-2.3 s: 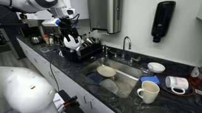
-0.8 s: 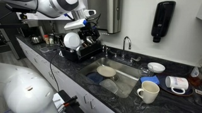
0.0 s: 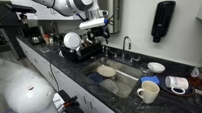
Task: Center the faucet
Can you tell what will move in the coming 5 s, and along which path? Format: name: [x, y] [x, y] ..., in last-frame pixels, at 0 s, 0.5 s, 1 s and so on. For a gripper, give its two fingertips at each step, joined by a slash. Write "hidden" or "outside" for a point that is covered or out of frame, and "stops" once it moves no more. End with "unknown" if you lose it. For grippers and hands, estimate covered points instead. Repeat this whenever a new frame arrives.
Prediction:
gripper: [107, 43]/[96, 45] [116, 41]/[103, 43] [125, 41]/[113, 42] [130, 41]/[119, 42] [131, 40]/[120, 42] [131, 38]/[121, 41] [131, 42]/[121, 44] [133, 44]/[124, 46] [130, 45]/[121, 46] [126, 44]/[118, 44] [122, 43]/[114, 43]

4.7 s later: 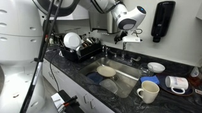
gripper: [125, 44]/[116, 44] [121, 43]/[113, 43] [122, 41]/[114, 42] [122, 41]/[115, 42] [123, 41]/[116, 42] [123, 42]/[115, 42] [121, 42]/[111, 42] [120, 42]/[111, 43] [122, 44]/[113, 45] [122, 42]/[113, 43] [121, 42]/[112, 42]

